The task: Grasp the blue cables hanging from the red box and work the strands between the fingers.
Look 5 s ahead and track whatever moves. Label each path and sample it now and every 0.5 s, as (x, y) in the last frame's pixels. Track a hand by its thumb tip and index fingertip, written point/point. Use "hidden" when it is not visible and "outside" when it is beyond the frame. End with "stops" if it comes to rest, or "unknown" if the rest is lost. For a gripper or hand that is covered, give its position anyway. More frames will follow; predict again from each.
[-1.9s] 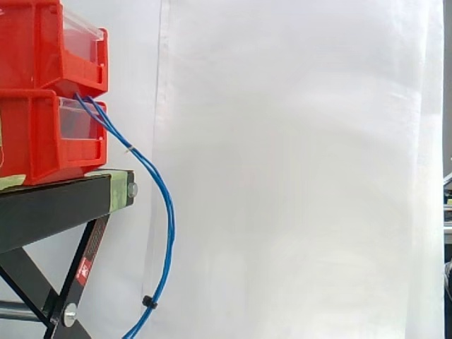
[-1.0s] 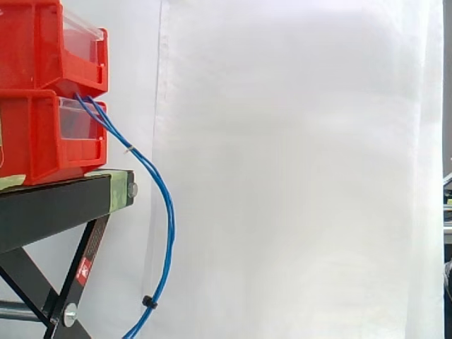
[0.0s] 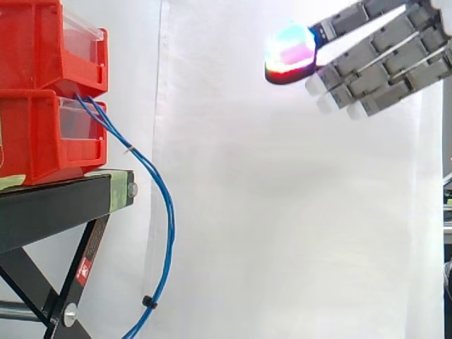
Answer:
five-fingered robot hand: (378, 0)/(268, 62) (360, 0)/(253, 106) (315, 0)/(214, 114) (294, 0)/(202, 109) (287, 0)/(207, 111) (274, 6)/(202, 118) (246, 37)/(179, 146) (212, 83)/(152, 184) (184, 109)/(131, 200) (171, 94)/(123, 182) (168, 101)/(118, 191)

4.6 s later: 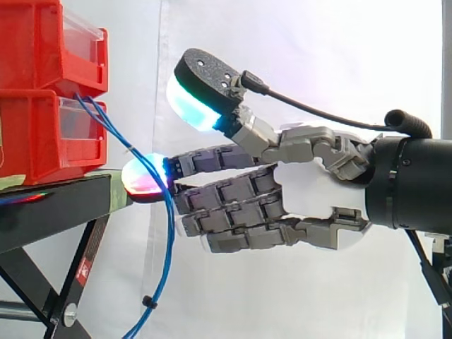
blue cable bundle: (150, 205) (150, 205) (150, 205) (146, 206) (139, 205) (129, 205) (133, 205) (135, 205) (131, 205) (128, 205) (127, 206)
five-fingered robot hand: (170, 90)/(123, 178) (167, 104)/(116, 194) (165, 115)/(109, 207) (161, 99)/(95, 199) (157, 73)/(79, 184) (158, 51)/(68, 174) (162, 76)/(75, 197) (164, 85)/(77, 206) (163, 77)/(72, 201) (162, 69)/(67, 195) (162, 68)/(66, 194)

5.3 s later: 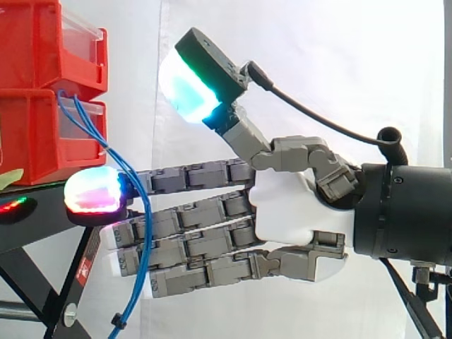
blue cable bundle: (127, 206) (126, 206) (125, 206) (125, 206) (125, 206) (126, 203) (133, 199) (150, 194) (168, 188) (185, 184) (181, 181)
five-fingered robot hand: (162, 68)/(66, 194) (161, 70)/(65, 194) (160, 72)/(64, 194) (160, 71)/(63, 191) (160, 71)/(64, 191) (160, 71)/(64, 191) (157, 76)/(63, 191) (157, 74)/(63, 191) (157, 71)/(63, 191) stops

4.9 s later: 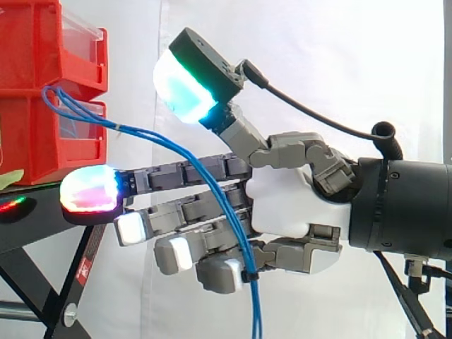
blue cable bundle: (182, 182) (173, 181) (169, 181) (177, 181) (187, 180) (191, 179) (187, 181) (179, 186) stops
five-fingered robot hand: (157, 69)/(61, 193) (156, 71)/(61, 193) (155, 72)/(60, 193) (155, 71)/(59, 192) (156, 70)/(58, 191) (156, 70)/(58, 191) (156, 71)/(58, 191) (156, 67)/(57, 189) (156, 65)/(57, 189) (156, 65)/(55, 191) (156, 66)/(53, 196)

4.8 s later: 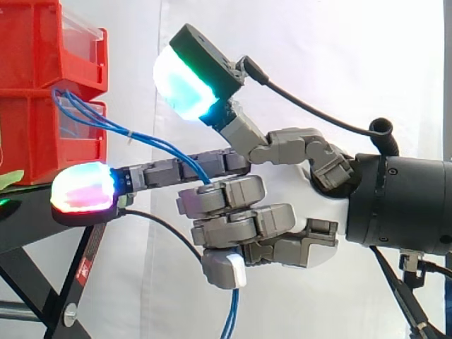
blue cable bundle: (177, 187) (184, 187) (185, 188) (185, 190) (185, 191) (194, 203) (197, 209) (201, 215) (201, 215) (201, 216) (206, 210)
five-fingered robot hand: (156, 66)/(53, 193) (156, 66)/(52, 199) (154, 70)/(53, 204) (152, 75)/(54, 209) (150, 81)/(55, 213) (152, 106)/(64, 240) (153, 118)/(68, 252) (154, 130)/(73, 263) (154, 130)/(74, 261) (152, 132)/(74, 264) (153, 121)/(78, 259)

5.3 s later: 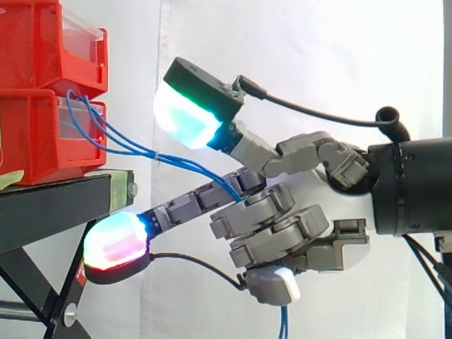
blue cable bundle: (212, 199) (218, 172) (236, 154) (232, 140) (226, 129) (219, 114) (217, 111) (214, 112) (213, 113) (209, 115) (206, 116)
five-fingered robot hand: (157, 101)/(87, 247) (173, 34)/(105, 176) (189, 0)/(121, 127) (190, 0)/(129, 98) (188, 0)/(137, 74) (180, 0)/(139, 45) (175, 0)/(143, 36) (171, 0)/(147, 31) (166, 0)/(150, 27) (165, 0)/(151, 24) (164, 0)/(152, 22)

